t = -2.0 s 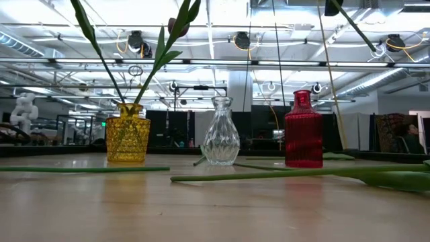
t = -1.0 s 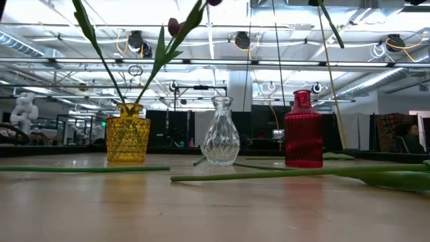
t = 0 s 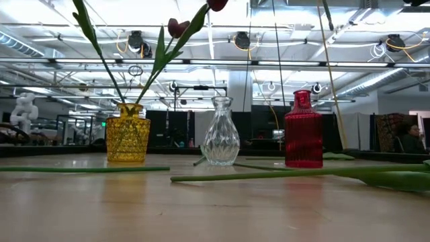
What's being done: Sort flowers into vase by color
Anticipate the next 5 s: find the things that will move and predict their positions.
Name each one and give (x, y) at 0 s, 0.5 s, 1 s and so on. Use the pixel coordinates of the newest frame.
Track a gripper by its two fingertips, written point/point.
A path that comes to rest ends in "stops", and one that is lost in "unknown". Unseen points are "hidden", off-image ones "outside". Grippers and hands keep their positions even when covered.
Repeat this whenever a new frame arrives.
pink tulip with green stem: (328, 14) (308, 14) (288, 14) (269, 13) (260, 15) (252, 17) (250, 19) (247, 24) (252, 23) (278, 21) (304, 20)

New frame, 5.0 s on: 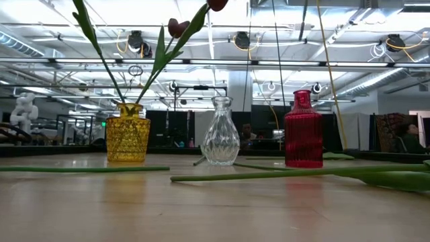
pink tulip with green stem: (304, 20) (307, 17) (286, 12) (271, 22) (255, 31) (253, 26) (252, 25) (255, 33) (253, 41) (247, 46) (241, 50)
robot's right gripper: outside outside outside outside outside outside outside outside (250, 5)/(250, 6) (246, 10)/(246, 10) (240, 24)/(240, 24)

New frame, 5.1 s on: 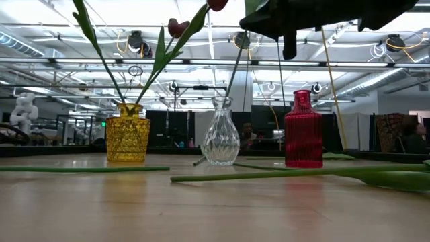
pink tulip with green stem: (240, 50) (239, 59) stops
robot's left gripper: outside outside outside outside outside outside (352, 60)/(370, 47) (359, 67)/(377, 60) (369, 25)/outside (343, 128)/(371, 137) (342, 168)/(369, 187)
robot's right gripper: (240, 26)/(240, 26) (233, 29)/(236, 39) (244, 19)/(249, 43) outside/(266, 18) outside/(281, 23) outside/(304, 17) outside/(306, 15) outside/(308, 15) outside/(308, 15) outside/(307, 13) outside/(307, 11)

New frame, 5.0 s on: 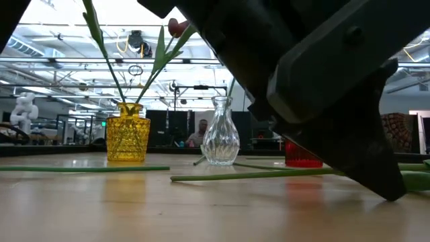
tulip with long green stem: (322, 172) (320, 171) (259, 5) hidden hidden hidden hidden hidden hidden hidden hidden
robot's left gripper: (342, 168)/(369, 187) (353, 169)/(358, 171) (313, 13)/(315, 11) outside outside outside outside outside outside outside outside
robot's right gripper: outside/(307, 11) outside outside outside outside outside outside outside outside outside outside

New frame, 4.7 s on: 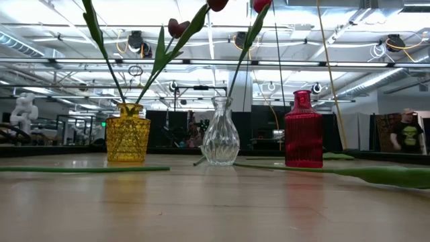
tulip with long green stem: hidden hidden hidden hidden hidden hidden hidden (220, 39) (218, 47) (216, 55) (219, 62)
robot's left gripper: outside outside outside outside outside outside outside outside outside outside (221, 9)/(225, 8)

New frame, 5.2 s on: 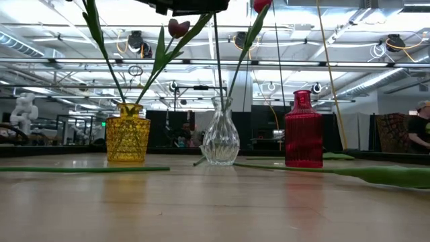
robot's left gripper: (217, 7)/(224, 6) (216, 15)/(226, 13) (216, 17)/(226, 14) (217, 17)/(226, 15) (217, 17)/(226, 15) outside outside outside (26, 17)/outside (4, 128)/outside outside

